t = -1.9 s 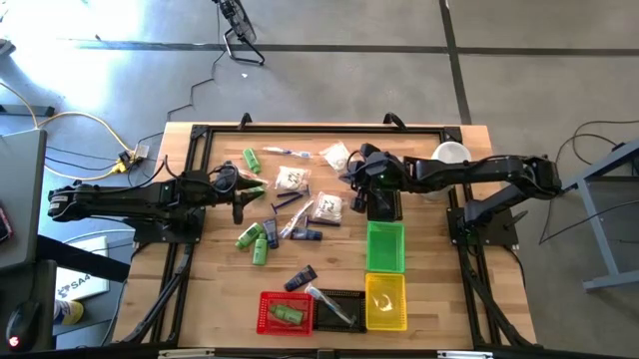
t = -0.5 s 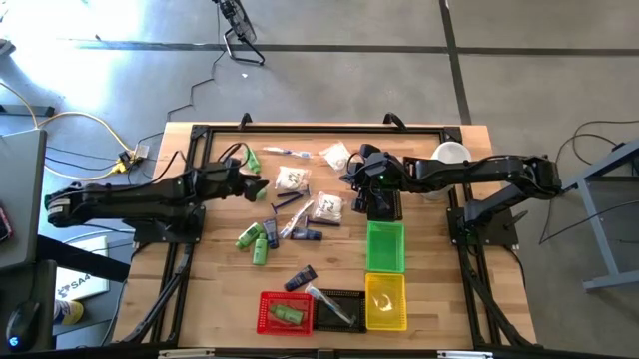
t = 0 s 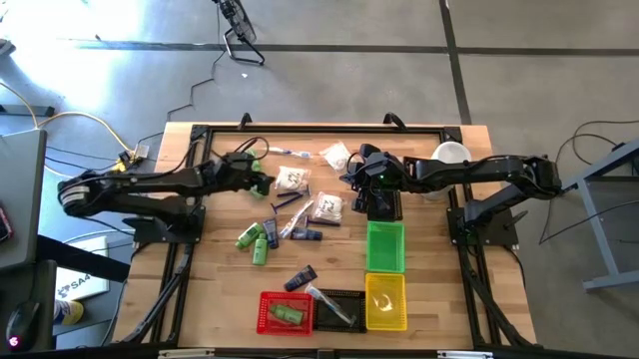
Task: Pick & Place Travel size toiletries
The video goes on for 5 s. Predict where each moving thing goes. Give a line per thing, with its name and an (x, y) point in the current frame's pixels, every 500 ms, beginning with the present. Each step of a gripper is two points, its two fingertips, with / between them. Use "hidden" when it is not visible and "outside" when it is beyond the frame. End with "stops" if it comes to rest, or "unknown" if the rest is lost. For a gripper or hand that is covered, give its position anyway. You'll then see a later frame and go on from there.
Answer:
clear bag of cotton swabs: (292, 178) (293, 178) (293, 178) (294, 179) (293, 178) (294, 170) (295, 162) stops
robot's left gripper: (266, 174)/(276, 178) (270, 175)/(281, 180) (274, 174)/(285, 179) (277, 175)/(287, 179) (281, 176)/(284, 178) (284, 175)/(284, 175) (285, 157)/(285, 157) stops
robot's right gripper: (341, 178)/(341, 178) (340, 180)/(340, 180) (340, 180)/(340, 180) (340, 180)/(340, 180) (340, 180)/(340, 180) (341, 180)/(341, 180) (345, 175)/(345, 174) (341, 171)/(341, 171) (333, 173)/(333, 172) (316, 182)/(320, 170) (305, 178)/(307, 169)

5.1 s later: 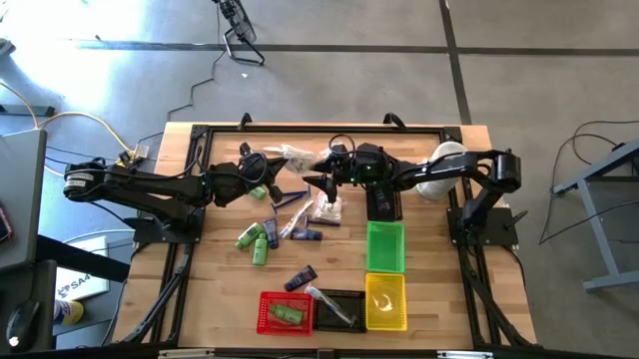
clear bag of cotton swabs: (298, 160) (302, 163) (302, 163) (302, 163) (302, 161) (325, 168) (352, 177) (379, 206) (390, 229) (391, 243) (391, 247)
robot's left gripper: (288, 158)/(289, 159) (292, 162)/(292, 162) (292, 162)/(292, 162) (290, 159)/(294, 166) (283, 154)/(290, 165) (276, 156)/(283, 166) stops
robot's right gripper: (305, 177)/(307, 167) (306, 173)/(307, 169) (307, 171)/(307, 171) (307, 172)/(307, 172) (308, 170)/(308, 170) (322, 175)/(322, 175) (360, 185)/(360, 185) (393, 211)/(393, 211) (400, 233)/(400, 233) (396, 250)/(396, 250) (395, 250)/(396, 248)

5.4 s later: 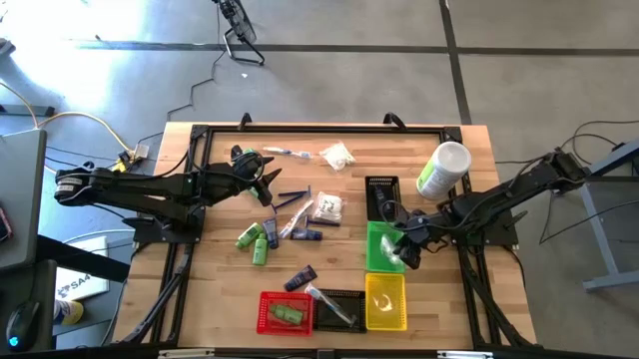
robot's left gripper: (275, 158)/(282, 169) (275, 158)/(282, 169) (275, 158)/(282, 169) (275, 159)/(282, 170) (276, 152)/(283, 163) (274, 156)/(278, 165) (269, 161)/(270, 165) (264, 163)/(265, 165) stops
robot's right gripper: (394, 252)/(396, 245) (396, 244)/(397, 239) (391, 224)/(392, 219) (379, 196)/(381, 191) (363, 199)/(364, 193) (358, 197)/(359, 191) (349, 195)/(351, 189) (332, 194)/(334, 189) (330, 218)/(331, 214) (328, 229)/(329, 224) (328, 226)/(329, 221)

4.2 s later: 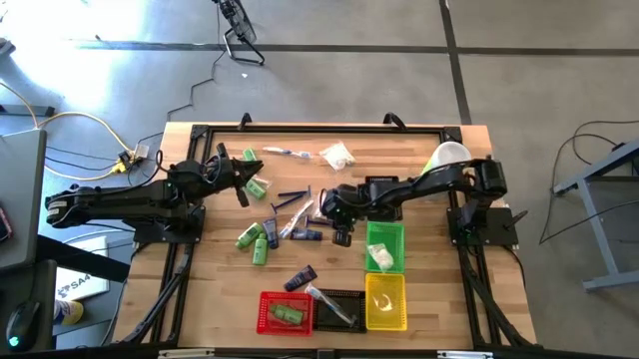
dark blue disposable razor: (321, 222) (321, 222) (321, 222) (321, 222) (321, 222) (321, 222) (321, 217) (321, 203) (342, 206) (366, 232) (381, 262)
robot's right gripper: (331, 224)/(331, 219) (328, 227)/(329, 222) (328, 226)/(329, 221) (329, 225)/(330, 220) (329, 227)/(330, 222) (329, 226)/(330, 223) (330, 221)/(330, 220) (330, 207)/(330, 205) (352, 212)/(353, 210) (379, 239)/(379, 237) (398, 268)/(398, 266)

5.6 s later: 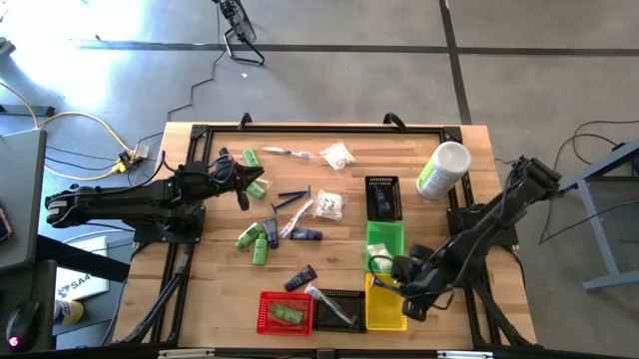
dark blue disposable razor: (387, 287) (388, 297) (384, 300) stops
robot's right gripper: (401, 291)/(401, 289) (400, 302)/(401, 301) (396, 303)/(401, 296) (400, 306)/(403, 300) (396, 294)/(396, 294) (392, 238)/(392, 238) (402, 213)/(402, 213) (403, 210)/(403, 210) (390, 216)/(390, 216) (378, 211)/(378, 211) (363, 211)/(363, 211)

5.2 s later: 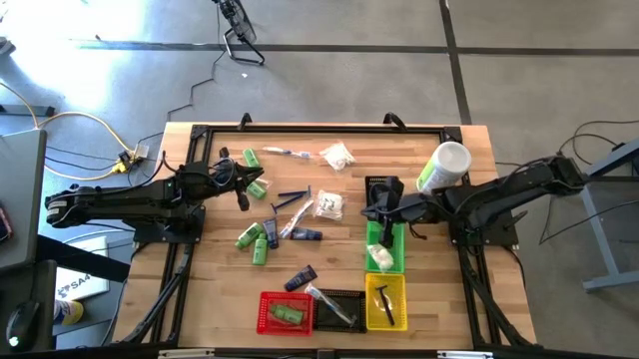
robot's right gripper: (361, 212)/(361, 212) (342, 208)/(342, 208) (335, 209)/(335, 209) (336, 209)/(336, 209) (324, 215)/(324, 215) (315, 207)/(315, 207) (315, 217)/(317, 209) (315, 218)/(318, 205) (319, 215)/(322, 204) (317, 214)/(319, 207) (317, 212)/(317, 211)

